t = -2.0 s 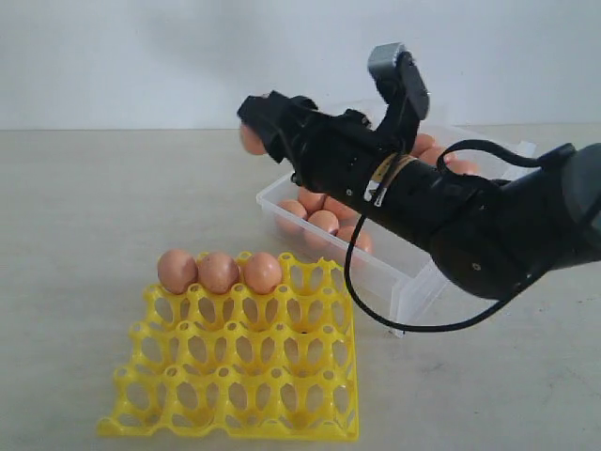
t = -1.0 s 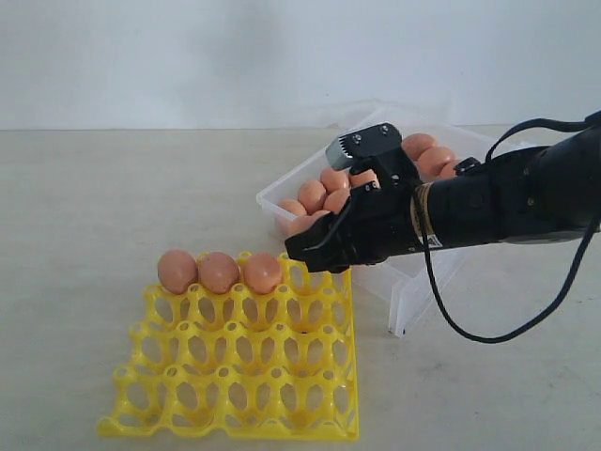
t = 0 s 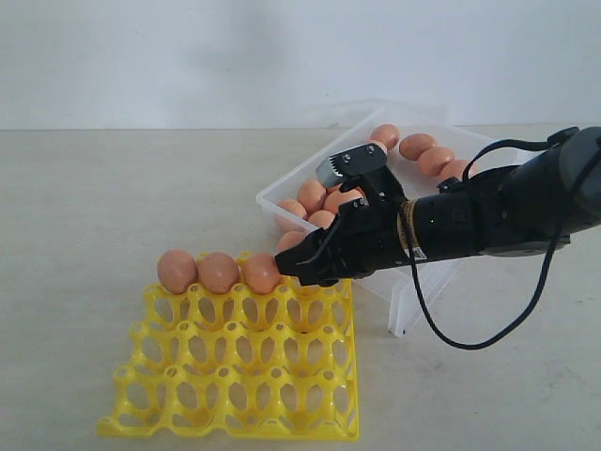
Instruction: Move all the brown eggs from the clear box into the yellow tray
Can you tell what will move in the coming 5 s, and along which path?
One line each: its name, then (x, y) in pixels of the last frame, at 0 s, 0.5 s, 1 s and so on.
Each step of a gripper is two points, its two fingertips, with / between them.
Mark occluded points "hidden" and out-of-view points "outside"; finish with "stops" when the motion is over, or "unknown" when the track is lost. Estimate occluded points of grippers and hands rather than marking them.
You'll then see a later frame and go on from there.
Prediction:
brown egg: (294, 249) (305, 277) stops
brown egg: hidden hidden (353, 243) (353, 243) (355, 244) (365, 246) (375, 227) (338, 126) (306, 149) (250, 215) (131, 246)
robot's right gripper: (280, 263)/(303, 249) (275, 264)/(300, 248) (413, 64)/(456, 49) (377, 185)/(410, 171) (341, 221)/(379, 212) (340, 247)/(373, 240) (354, 240)/(381, 232) (314, 103)/(348, 104) (285, 126)/(323, 123) (214, 175)/(247, 170) (80, 215)/(109, 196)

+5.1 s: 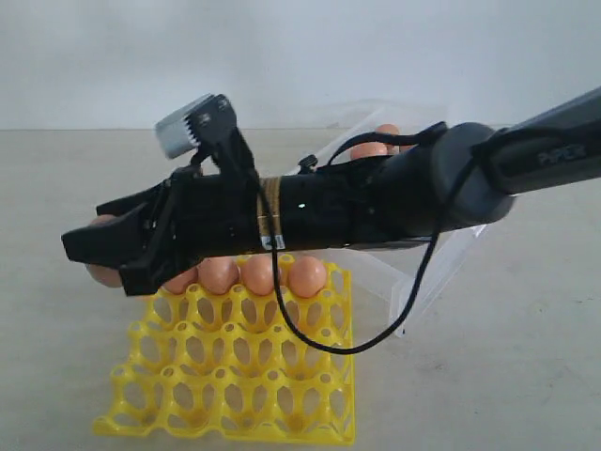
brown egg: (107, 252) (147, 268) hidden (165, 305) stops
robot's right gripper: (68, 246)/(96, 222) (116, 293)/(139, 262) (124, 309)/(147, 277) (107, 278)/(137, 247) (280, 128)/(315, 98) (449, 164)/(488, 155) (343, 151)/(374, 157) (334, 162)/(363, 161) (333, 171)/(361, 171) (348, 160)/(377, 156) (349, 181)/(376, 177)

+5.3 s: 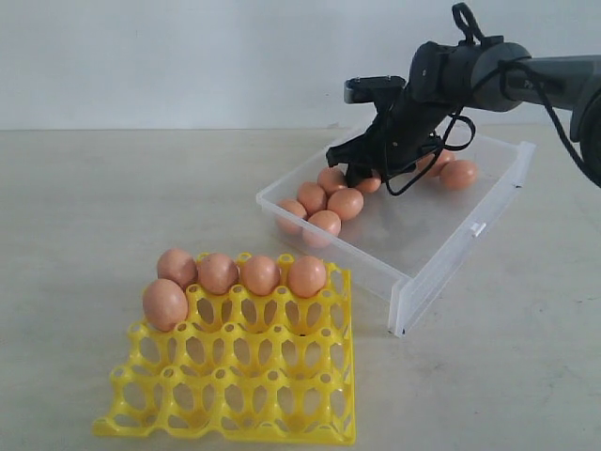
brown egg: (366, 179) (396, 185) (426, 191) (434, 199) (353, 218) (271, 237) (202, 259) (187, 289) (191, 290) (202, 302) (209, 309)
robot's right gripper: (350, 182)/(375, 178) (351, 111)/(381, 113) (480, 125)/(519, 131) (417, 187)/(444, 182) (276, 86)/(291, 97) (187, 252)/(206, 233) (180, 273)/(208, 247) (171, 306)/(198, 280) (178, 306)/(205, 280) (174, 311)/(210, 277) (170, 309)/(208, 274)

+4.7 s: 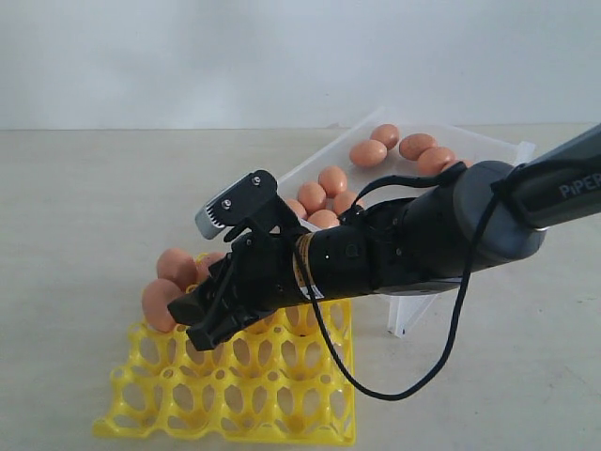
brown egg: (347, 208) hidden hidden (347, 208) (347, 208) (350, 208) (355, 192) hidden (510, 191) (430, 177) (309, 197)
robot's right gripper: (173, 312)/(211, 276) (160, 227)/(205, 191) (378, 116)/(405, 110) (338, 183)/(386, 176) (325, 190)/(372, 187) (333, 211)/(363, 209) (336, 212)/(363, 210) (344, 118)/(376, 122) (491, 152)/(532, 156) (376, 177)/(409, 160) (281, 145)/(302, 143)

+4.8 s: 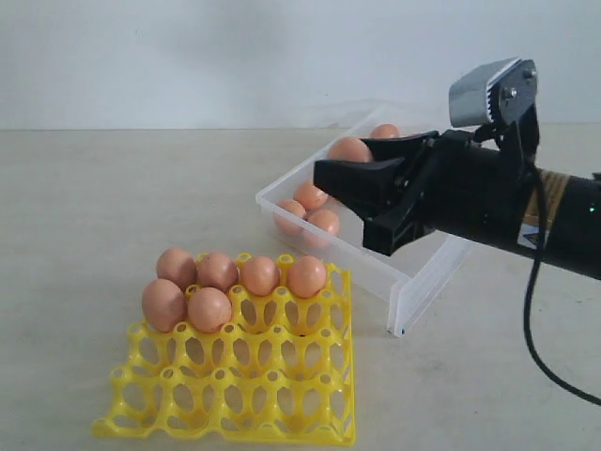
brown egg: (350, 163) (248, 248) (238, 264) (239, 276) (239, 283) hidden (255, 311) stops
robot's right gripper: (320, 171)/(347, 152) (231, 253)/(247, 236) (210, 277)/(235, 256) (217, 286)/(241, 265) (215, 296)/(239, 272) (213, 296)/(239, 271) (171, 142)/(173, 141) (448, 32)/(448, 32) (320, 157)/(352, 151) (315, 192)/(355, 195) (297, 191)/(337, 207)

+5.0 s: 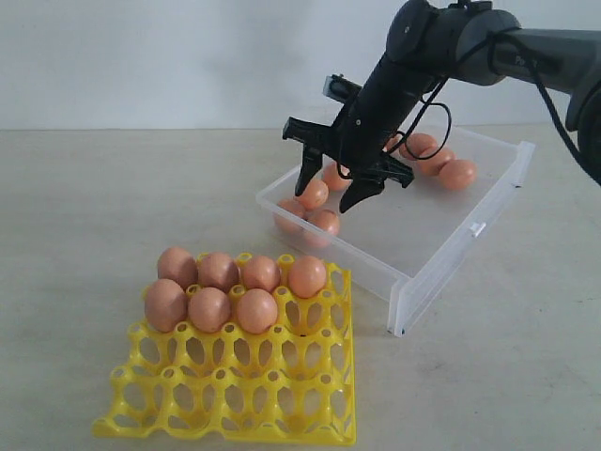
brown egg: (321, 227) (321, 227) (322, 222) (331, 189) (344, 130) (357, 71) (358, 121) (332, 229) (298, 286) (303, 297) (303, 307)
robot's right gripper: (297, 191)/(337, 207) (316, 205)/(358, 219) (308, 214)/(335, 226) (323, 169)/(351, 177) (350, 126)/(379, 126) (335, 24)/(367, 23) (373, 28)/(408, 31) (318, 236)/(343, 217) (279, 281)/(299, 257) (283, 295)/(301, 267) (293, 311)/(309, 280)

